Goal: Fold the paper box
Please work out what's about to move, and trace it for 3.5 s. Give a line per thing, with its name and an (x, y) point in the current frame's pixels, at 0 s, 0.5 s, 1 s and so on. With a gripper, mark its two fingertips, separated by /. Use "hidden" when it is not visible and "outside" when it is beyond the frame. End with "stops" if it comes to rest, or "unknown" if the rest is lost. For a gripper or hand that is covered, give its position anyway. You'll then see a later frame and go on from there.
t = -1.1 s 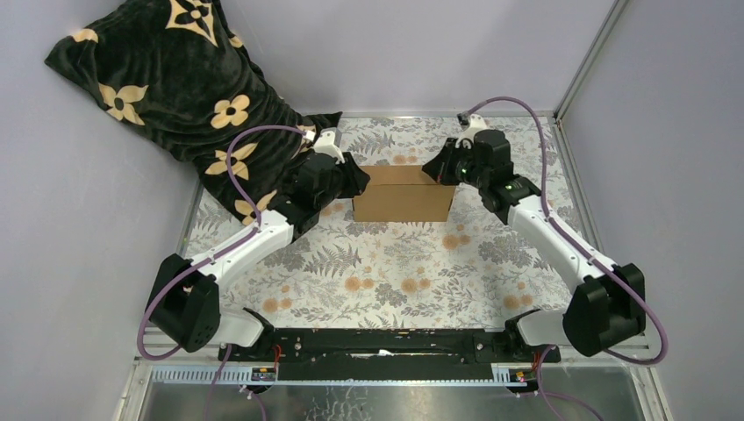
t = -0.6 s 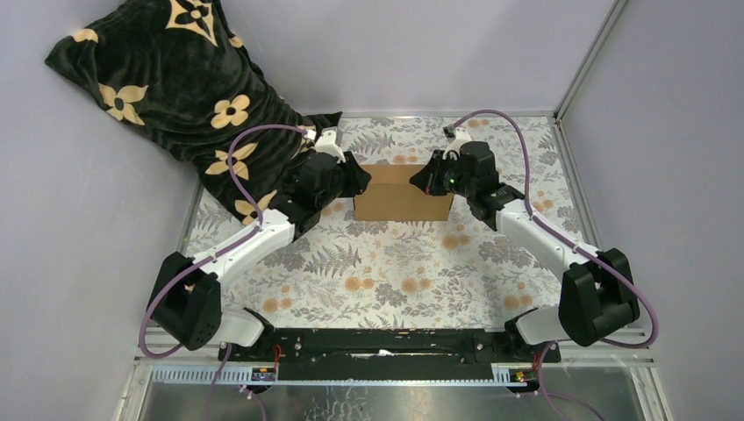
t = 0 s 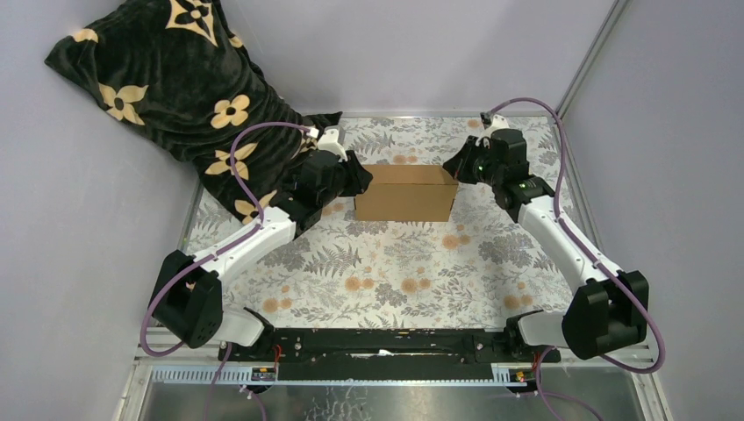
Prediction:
brown cardboard box: (406, 193) (406, 194) (394, 203) (388, 197) (382, 190) stops
robot's left gripper: (363, 177)/(371, 176) (362, 179)/(370, 178) (349, 225)/(357, 224) (325, 239)/(341, 236) (308, 206)/(339, 201) (275, 215)/(305, 210) (270, 218)/(300, 215) (269, 200)/(299, 198)
robot's right gripper: (445, 165)/(445, 165) (449, 180)/(449, 180) (454, 224)/(454, 224) (454, 233)/(460, 234) (448, 201)/(477, 203) (487, 201)/(519, 209) (495, 212)/(526, 221) (490, 209)/(522, 215)

